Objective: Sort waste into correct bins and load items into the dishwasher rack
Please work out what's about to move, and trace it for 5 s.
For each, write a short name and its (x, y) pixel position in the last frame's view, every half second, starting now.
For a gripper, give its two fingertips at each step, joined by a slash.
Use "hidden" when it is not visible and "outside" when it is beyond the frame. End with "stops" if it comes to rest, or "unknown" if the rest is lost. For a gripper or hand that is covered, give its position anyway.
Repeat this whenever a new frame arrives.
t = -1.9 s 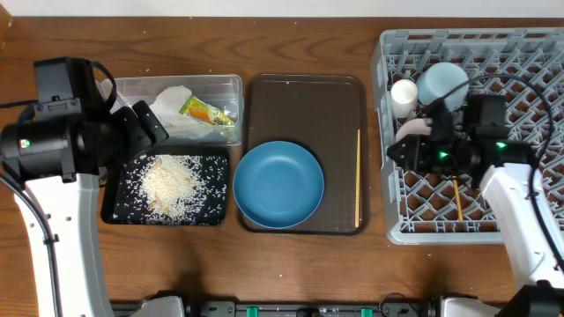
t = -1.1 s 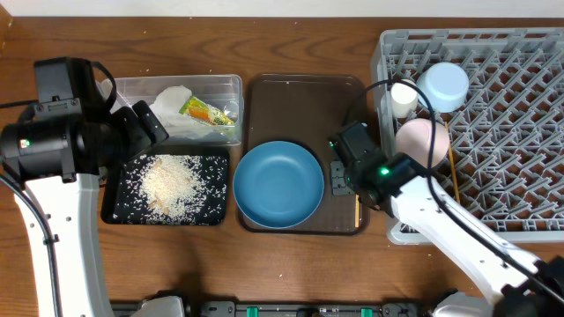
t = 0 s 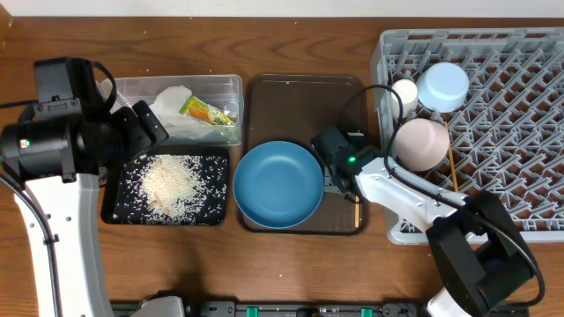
wooden chopstick: (358, 178) (356, 178) (354, 179) (352, 178) (350, 178) (350, 178) (351, 178) (352, 178) (377, 173) (405, 166) (436, 161)
robot's right gripper: (340, 179)/(355, 180) (346, 182)/(361, 183) (342, 183)/(357, 185) (346, 184)/(353, 185) (348, 184)/(351, 184) (345, 180)/(349, 180) (347, 186)/(354, 186) (347, 185)/(353, 185) (349, 182)/(349, 182) (357, 161)/(357, 161) (448, 163)/(448, 163)

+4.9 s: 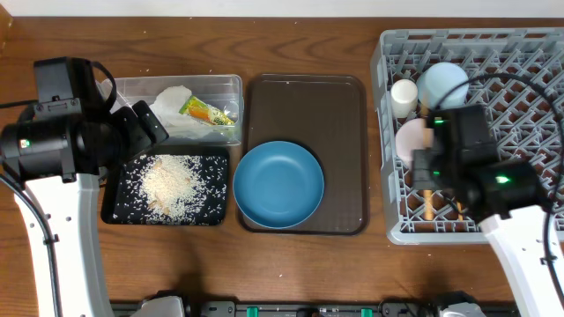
wooden chopstick: (426, 162) (461, 159) (463, 159) (464, 159) (461, 162) (452, 169) (455, 173) stops
robot's right gripper: (428, 162)/(428, 162) (462, 166)/(462, 166) (465, 164)/(465, 164) (465, 160)/(465, 160) (462, 163)/(462, 163) (460, 164)/(471, 164) (446, 148)/(464, 149) (364, 128)/(377, 128) (271, 171)/(286, 159) (228, 212)/(241, 197) (234, 220)/(241, 212)

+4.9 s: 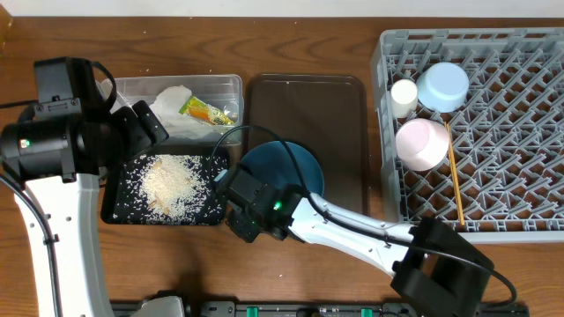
dark blue plate: (279, 184) (279, 184) (279, 184) (279, 184) (281, 185) (285, 186) (324, 170) (412, 129) (446, 132) (460, 122) (471, 125)
robot's right gripper: (234, 220)/(241, 212) (241, 222)/(248, 214) (249, 225)/(256, 218) (255, 228)/(262, 221) (253, 228)/(261, 220) (257, 226)/(259, 223) (259, 212)/(259, 212) (381, 153)/(381, 153) (439, 134)/(439, 134) (466, 119)/(466, 119) (474, 122)/(474, 122)

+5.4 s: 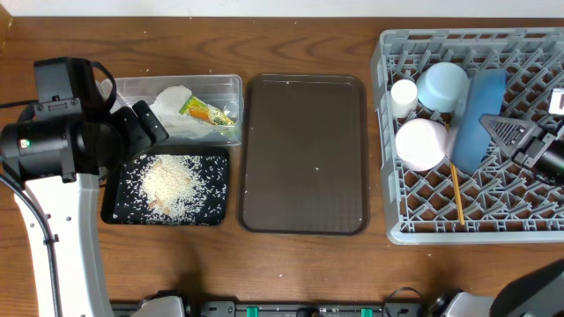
dark blue plate: (478, 121) (478, 117) (478, 114) (475, 111) (486, 113) (498, 114) (506, 117) (499, 111) (492, 111) (500, 120) (507, 126)
robot's right gripper: (482, 118)/(482, 118) (483, 115)/(483, 115) (485, 112)/(485, 112) (482, 108)/(482, 108) (495, 110)/(495, 110) (508, 111)/(508, 111) (517, 113)/(517, 113) (506, 105)/(506, 105) (502, 105)/(502, 105) (516, 113)/(516, 113) (562, 131)/(559, 135)

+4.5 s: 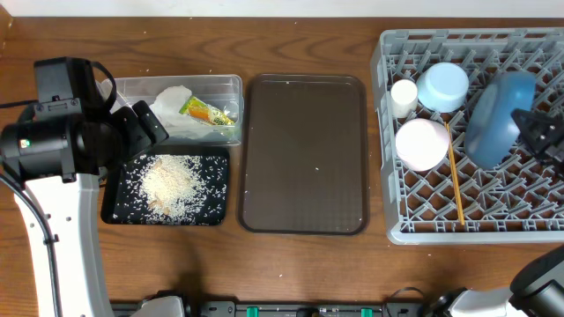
dark blue plate: (500, 120) (507, 126) (515, 132) (515, 132) (515, 132) (515, 132) (515, 132) (518, 138) (521, 143) (523, 149) (523, 149)
robot's right gripper: (516, 113)/(516, 113) (562, 131)/(559, 135) outside outside (446, 60)/(464, 65) (464, 118)/(466, 118) (497, 128)/(497, 129) (524, 136)/(524, 136) (520, 136)/(520, 136) (472, 122)/(480, 124) (395, 116)/(429, 121)

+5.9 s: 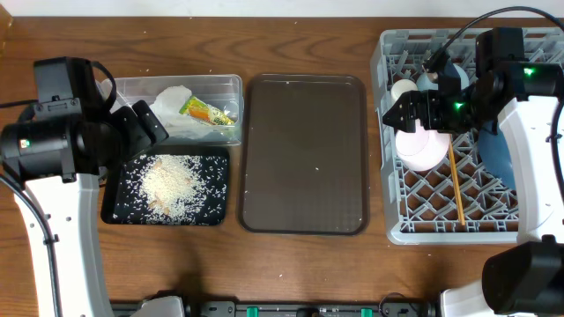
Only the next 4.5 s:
robot's right gripper: (384, 120)/(419, 122) (403, 123)/(448, 117) (438, 180)/(502, 157) (455, 277)/(533, 249) (442, 265)/(515, 244) (422, 191)/(486, 172) (405, 179)/(455, 170) (420, 178)/(469, 181) stops

